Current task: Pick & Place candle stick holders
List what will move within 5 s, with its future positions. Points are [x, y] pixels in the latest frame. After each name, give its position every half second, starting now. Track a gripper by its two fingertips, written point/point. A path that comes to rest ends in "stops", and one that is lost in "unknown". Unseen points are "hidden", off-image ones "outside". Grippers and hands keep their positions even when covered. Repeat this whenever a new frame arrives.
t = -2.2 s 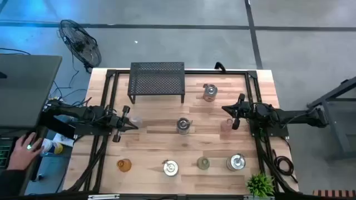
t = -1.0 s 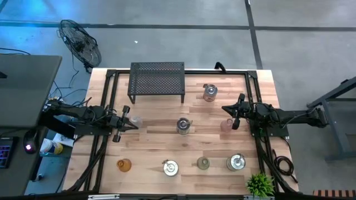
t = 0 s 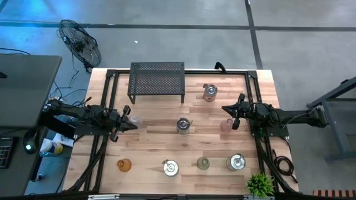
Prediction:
robot's left gripper: [137, 128]/[137, 128] [145, 124]/[145, 124] [162, 130]/[162, 130] [181, 130]/[180, 134] [189, 126]/[190, 131] [184, 128]/[184, 129] [171, 127]/[171, 127] [168, 127]/[169, 131] [170, 124]/[171, 129] [167, 127]/[167, 128] [161, 125]/[161, 125]
robot's right gripper: [222, 107]/[222, 107] [224, 102]/[224, 102] [224, 100]/[224, 100] [223, 103]/[223, 103] [224, 102]/[224, 102] [224, 102]/[224, 102] [224, 102]/[224, 102] [224, 104]/[224, 104] [223, 108]/[223, 108] stops

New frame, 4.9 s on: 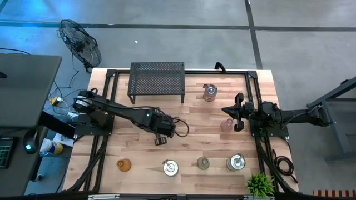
yellowish glass candle holder with metal top: hidden hidden [146, 77] [137, 61] [135, 58] [136, 59] stops
robot's left gripper: [162, 126]/[162, 126] [155, 118]/[155, 118] [146, 82]/[146, 82] [136, 60]/[136, 60] stops

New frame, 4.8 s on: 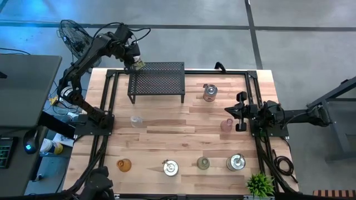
amber glass candlestick holder: [124, 165] [124, 165] [124, 165] [124, 165] [124, 165] hidden hidden hidden hidden hidden [152, 118]
robot's left gripper: [135, 61]/[135, 63] [136, 61]/[136, 63] [147, 89]/[147, 89] [142, 125]/[142, 125] [134, 148]/[134, 148] [124, 167]/[125, 169] [119, 162]/[124, 166] [118, 161]/[123, 165] [119, 165]/[120, 166] [134, 153]/[134, 154] [148, 112]/[148, 113]

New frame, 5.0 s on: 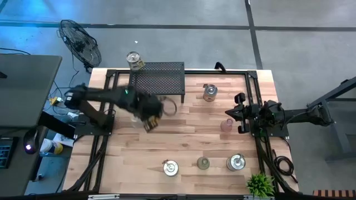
amber glass candlestick holder: [152, 118] [144, 96] [138, 79] [138, 79] [136, 78] stops
robot's left gripper: [148, 112]/[148, 113] [136, 79]/[137, 80] [132, 79]/[132, 79] [133, 77]/[133, 78] [132, 76]/[133, 77] [133, 75]/[134, 76] [133, 75]/[134, 76] [134, 75]/[134, 76] [132, 74]/[134, 77] [132, 74]/[134, 78] [132, 65]/[136, 71]

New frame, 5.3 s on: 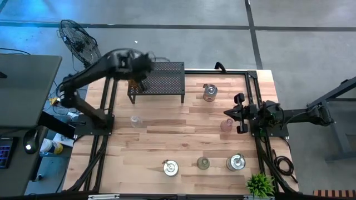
pink glass candle holder with metal top: [210, 93] [210, 93] [210, 93] [210, 93] [210, 93] [208, 100] [201, 113] [179, 118] [166, 115] [164, 113] [164, 113]
robot's left gripper: [143, 71]/[144, 73] [153, 107]/[153, 108] [156, 121]/[156, 121] [150, 119]/[150, 120] [148, 119]/[148, 119] [148, 119]/[148, 120] [148, 118]/[148, 119] [148, 118]/[148, 119] [148, 119]/[148, 120] [151, 123]/[151, 123] [158, 120]/[158, 120]
robot's right gripper: [224, 112]/[224, 112] [221, 105]/[221, 105] [215, 100]/[216, 99] [209, 97]/[210, 93] [207, 96]/[208, 94] [208, 99]/[208, 99] [202, 117]/[202, 117] [178, 123]/[178, 123] [161, 118]/[161, 116] [168, 117]/[168, 115] [193, 112]/[193, 112]

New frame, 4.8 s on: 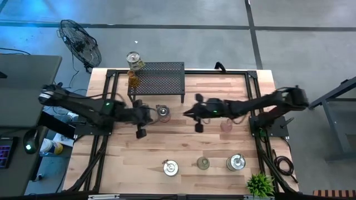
pink glass candle holder with metal top: [164, 113] [164, 113] [164, 113] [164, 113] [163, 113] [162, 108] [158, 87] [154, 68] stops
robot's left gripper: [153, 120]/[153, 120] [165, 120]/[165, 122] [166, 114]/[166, 119] [163, 115]/[164, 119] [161, 119]/[161, 119] [161, 111]/[161, 111] [156, 89]/[156, 89] [152, 69]/[152, 69] stops
robot's right gripper: [184, 115]/[184, 114] [199, 113]/[199, 113] [200, 116]/[200, 116] stops

